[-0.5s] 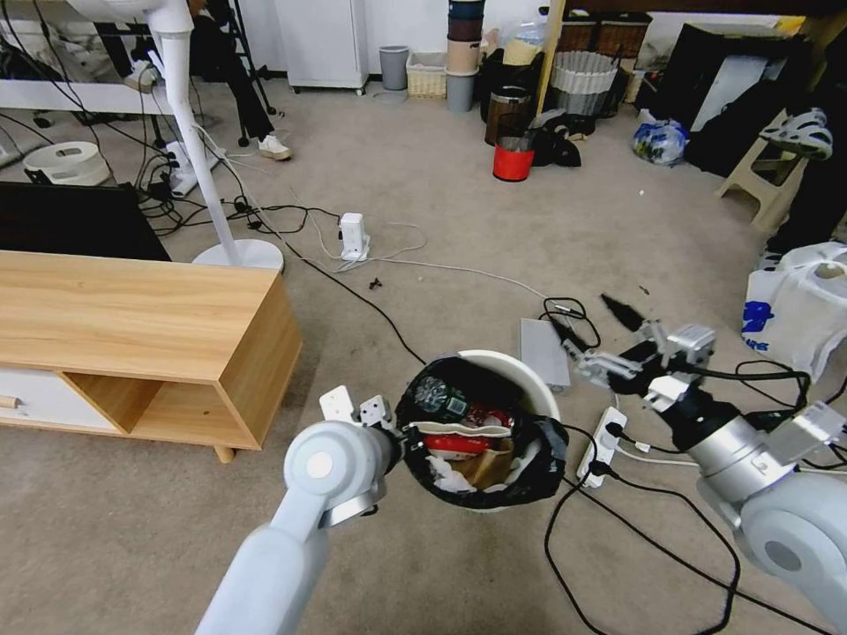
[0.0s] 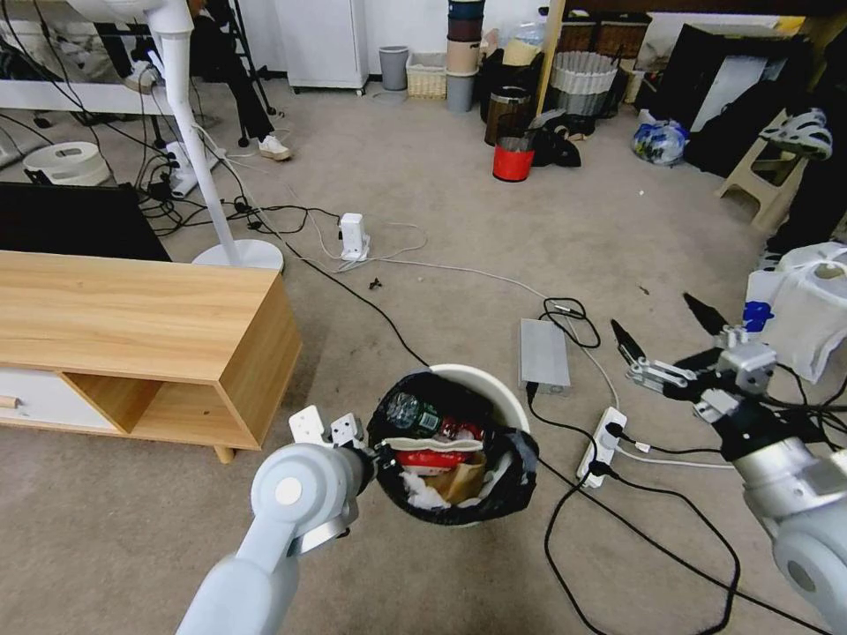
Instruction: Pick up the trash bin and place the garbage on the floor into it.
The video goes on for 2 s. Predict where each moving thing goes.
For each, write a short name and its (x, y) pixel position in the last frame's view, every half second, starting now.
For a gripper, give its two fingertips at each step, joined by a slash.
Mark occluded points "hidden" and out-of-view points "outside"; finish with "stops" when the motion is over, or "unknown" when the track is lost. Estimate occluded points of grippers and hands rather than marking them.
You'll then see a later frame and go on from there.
white trash bin with black liner: (453, 446) (440, 457) (430, 466) stops
robot's left gripper: (385, 460)/(385, 460) (370, 476)/(371, 476) (365, 476)/(365, 475) stops
robot's right gripper: (697, 304)/(622, 330) (786, 347)/(687, 366) (812, 360)/(701, 379) (802, 363)/(693, 384) (801, 365)/(691, 386)

